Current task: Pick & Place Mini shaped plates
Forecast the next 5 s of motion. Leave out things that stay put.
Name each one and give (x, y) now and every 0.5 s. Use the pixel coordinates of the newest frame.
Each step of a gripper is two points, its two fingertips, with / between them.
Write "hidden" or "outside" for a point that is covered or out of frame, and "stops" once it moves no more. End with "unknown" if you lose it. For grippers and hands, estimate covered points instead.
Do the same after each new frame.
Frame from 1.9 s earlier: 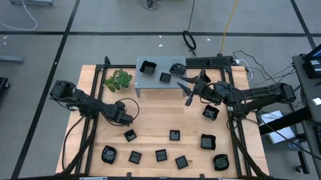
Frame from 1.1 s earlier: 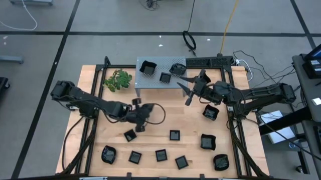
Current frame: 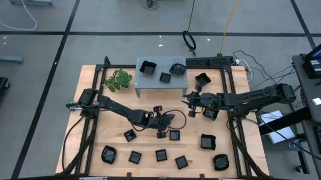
black oval mini plate: (167, 119) (166, 118) (166, 118) (166, 119) (166, 120) (166, 122) (166, 124) (166, 124) (167, 125) (171, 112) (178, 89)
robot's left gripper: (169, 121)/(169, 122) (169, 119)/(170, 123) (166, 110)/(168, 113) (163, 109)/(165, 113) (163, 109)/(165, 114) (163, 109)/(165, 114) (164, 109)/(165, 114) (164, 106)/(165, 110) (164, 103)/(166, 107) (161, 97)/(163, 101) (151, 87)/(151, 92)
robot's right gripper: (181, 101)/(182, 97) (183, 111)/(183, 107) (173, 114)/(174, 111) (171, 118)/(173, 114) (169, 119)/(170, 117) (169, 115)/(169, 115) (171, 117)/(172, 115) (169, 120)/(171, 116) (167, 123)/(168, 121) (166, 115)/(166, 115) (177, 81)/(177, 81)

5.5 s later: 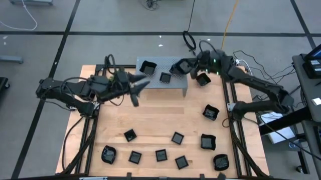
black oval mini plate: (184, 66) (181, 64) (179, 67) stops
black wavy-edged mini plate: (211, 112) (211, 112) (211, 112) (211, 112) (211, 112) (211, 112) (211, 112) (211, 112) (210, 112) (204, 110) (182, 112)
robot's left gripper: (147, 75)/(149, 80) (143, 60)/(147, 64) (141, 55)/(145, 59) (141, 55)/(145, 59) (142, 58)/(146, 61) (143, 63)/(147, 67) (144, 71)/(147, 75) (145, 78)/(148, 83) (145, 83)/(148, 88) (145, 88)/(148, 93) (145, 89)/(148, 95)
robot's right gripper: (187, 60)/(187, 60) (181, 57)/(181, 57) (180, 61)/(180, 61) (179, 61)/(180, 60) (186, 57)/(189, 54) (204, 79)/(206, 76) (207, 106)/(209, 104) (204, 120)/(206, 116) (205, 117)/(207, 113) (199, 116)/(199, 116) (176, 117)/(176, 117)

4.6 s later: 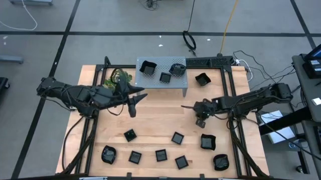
black wavy-edged mini plate: (202, 110) (177, 112) (170, 112) (162, 112) (161, 112) (161, 112) (161, 113) (161, 113) (161, 111) (164, 99) (160, 76)
robot's left gripper: (145, 89)/(148, 94) (145, 89)/(148, 95) (144, 91)/(146, 96) (140, 96)/(142, 102) (143, 102)/(145, 107) (157, 108)/(158, 113) (163, 117)/(162, 122) (159, 117)/(158, 121) (158, 116)/(157, 119) (163, 115)/(163, 115) (159, 79)/(159, 79)
robot's right gripper: (194, 116)/(194, 116) (173, 117)/(173, 117) (164, 120)/(164, 118) (163, 117)/(164, 112) (172, 102)/(173, 97) (180, 99)/(181, 94) (183, 105)/(184, 100) (183, 106)/(184, 101) (183, 106)/(184, 101) (183, 104)/(184, 99) (183, 98)/(185, 93)

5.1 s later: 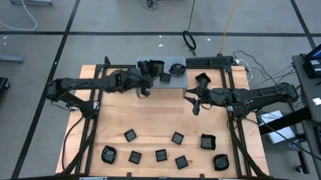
black wavy-edged mini plate: (156, 68) (149, 64) (149, 66) stops
robot's left gripper: (156, 74)/(156, 75) (148, 70)/(148, 70) (148, 71)/(148, 71) (147, 70)/(147, 71) (149, 69)/(149, 72) (145, 104)/(146, 107) (131, 125)/(131, 129) (126, 126)/(126, 130) (123, 131)/(124, 134) (128, 131)/(129, 134) (129, 134)/(129, 135)
robot's right gripper: (184, 96)/(185, 91) (184, 90)/(186, 85) (185, 85)/(187, 80) stops

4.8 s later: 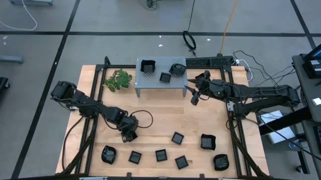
black square mini plate: (131, 136) (133, 136) (153, 114) (161, 91) (168, 77) (171, 78) (172, 78) (170, 80) (169, 77) stops
robot's left gripper: (127, 131)/(128, 134) (131, 133)/(131, 134) (151, 112)/(151, 112) (157, 86)/(157, 86) (166, 76)/(166, 76) (168, 80)/(168, 80) (167, 78)/(167, 78) (165, 80)/(166, 80) (164, 77)/(164, 77) stops
robot's right gripper: (185, 85)/(187, 80) (185, 85)/(187, 81) (185, 85)/(187, 80) (193, 77)/(196, 72) (196, 75)/(199, 69) (201, 73)/(204, 68) (209, 73)/(212, 67) (207, 73)/(211, 68) stops

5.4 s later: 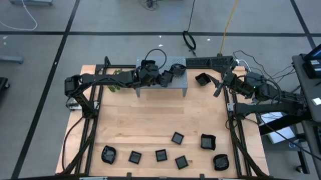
robot's left gripper: (164, 76)/(164, 76) (163, 76)/(163, 76) (162, 75)/(163, 75) (163, 75)/(167, 76) (153, 107)/(155, 111) (133, 128)/(137, 132) (126, 148)/(131, 149) (114, 157)/(120, 158) (110, 155)/(115, 155) (111, 153)/(114, 153) (118, 149)/(118, 149)

